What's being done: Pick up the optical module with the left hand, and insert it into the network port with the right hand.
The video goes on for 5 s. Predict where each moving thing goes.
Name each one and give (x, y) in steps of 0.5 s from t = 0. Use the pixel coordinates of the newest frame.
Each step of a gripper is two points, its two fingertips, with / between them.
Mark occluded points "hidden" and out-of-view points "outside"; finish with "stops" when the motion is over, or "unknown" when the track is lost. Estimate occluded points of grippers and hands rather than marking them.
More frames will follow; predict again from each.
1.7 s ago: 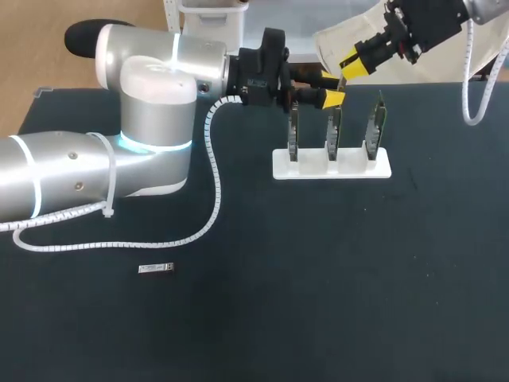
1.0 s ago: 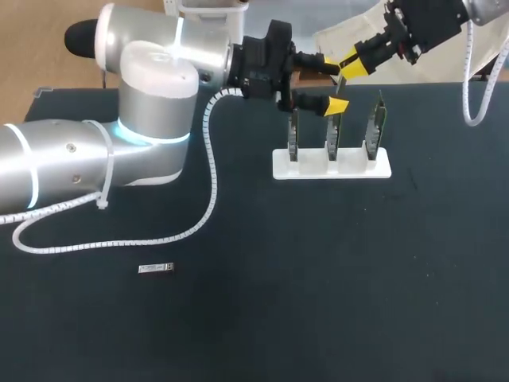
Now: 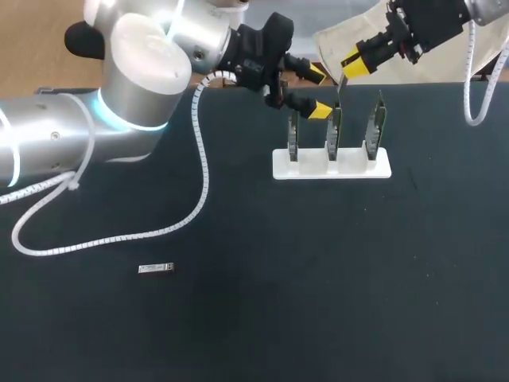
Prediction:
silver optical module: (343, 82) (343, 82) (346, 83) (346, 86) (341, 89) (336, 92) (337, 93) (338, 95) stops
robot's right gripper: (345, 72)/(343, 67) (345, 72)/(344, 68) (346, 72)/(344, 67) (348, 75)/(346, 71) (342, 80)/(341, 75) (336, 84)/(335, 80) (337, 82)/(335, 78) (338, 86)/(337, 82) (338, 89)/(336, 84) (338, 92)/(337, 87) (338, 95)/(335, 86)

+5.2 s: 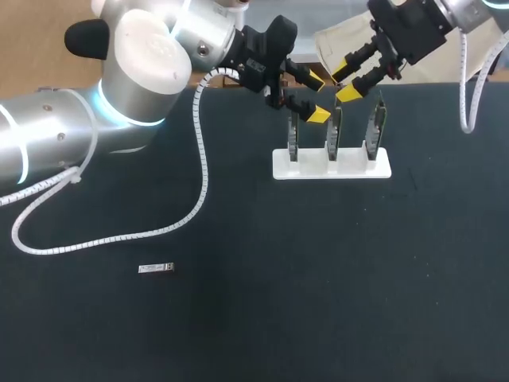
silver optical module: (338, 99) (338, 99) (338, 99) (338, 99) (338, 99) (338, 99) (338, 100) (338, 103) (337, 106) stops
robot's right gripper: (339, 96)/(335, 79) (360, 89)/(352, 65) (365, 77)/(357, 61) (358, 69)/(358, 68) (347, 68)/(347, 68) (340, 76)/(340, 76) (337, 79)/(337, 79) (336, 84)/(336, 84) (336, 88)/(336, 88) (336, 91)/(336, 91) (335, 94)/(335, 94)

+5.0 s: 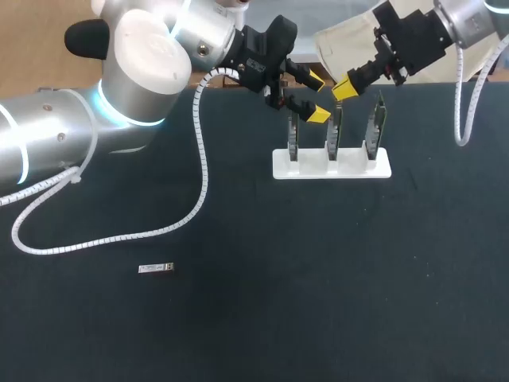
robot's right gripper: (335, 94)/(335, 94) (335, 95)/(335, 95) (335, 96)/(335, 96) (333, 93)/(333, 93) (352, 75)/(352, 75) (388, 71)/(388, 71) (405, 81)/(405, 81) (404, 88)/(404, 88) (405, 90)/(405, 90) (405, 91)/(404, 89) (409, 100)/(399, 81)

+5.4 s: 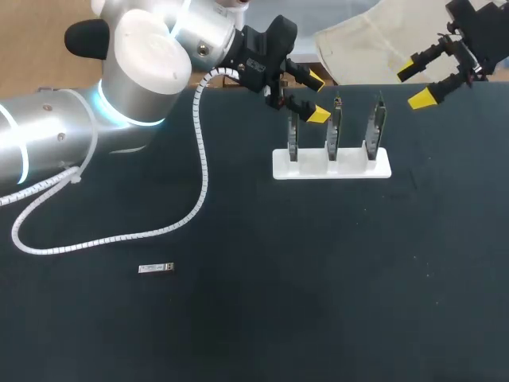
robot's left gripper: (321, 88)/(326, 116) (322, 77)/(327, 106) (304, 44)/(309, 79) (238, 68)/(245, 104) (202, 85)/(208, 126) (211, 87)/(214, 133) (173, 152)/(179, 196) (146, 191)/(152, 236) (135, 214)/(141, 258) (137, 231)/(140, 273) (135, 246)/(139, 286)

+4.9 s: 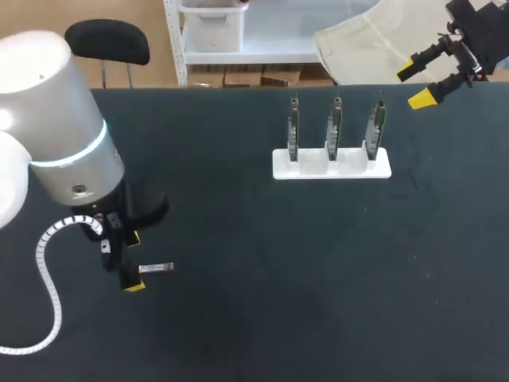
robot's left gripper: (134, 244)/(138, 285) (136, 245)/(140, 286) (136, 246)/(138, 288) (142, 246)/(144, 287) (142, 248)/(144, 291) (144, 249)/(146, 291) (144, 251)/(146, 294) (141, 251)/(144, 294) (142, 251)/(145, 294) (146, 254)/(148, 287) (143, 269)/(143, 275)

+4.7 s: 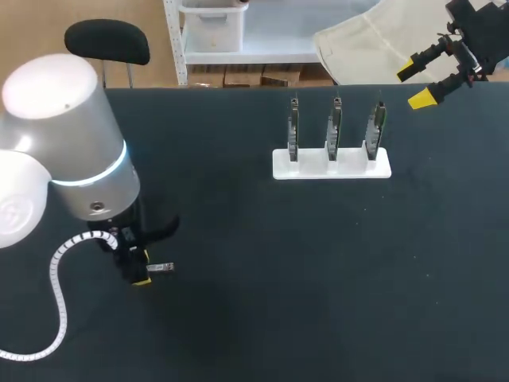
silver optical module: (156, 268) (156, 265) (167, 222) (178, 180) (188, 137) (243, 85) (288, 54) (319, 45) (345, 41) (368, 39) (379, 45)
robot's left gripper: (143, 262)/(145, 281) (142, 267)/(143, 272) (164, 194)/(165, 200) (176, 142)/(178, 148) (177, 142)/(178, 148) (225, 88)/(227, 94) (284, 56)/(285, 62) (300, 53)/(301, 59) (330, 48)/(331, 54) (365, 46)/(365, 52) (377, 52)/(378, 57)

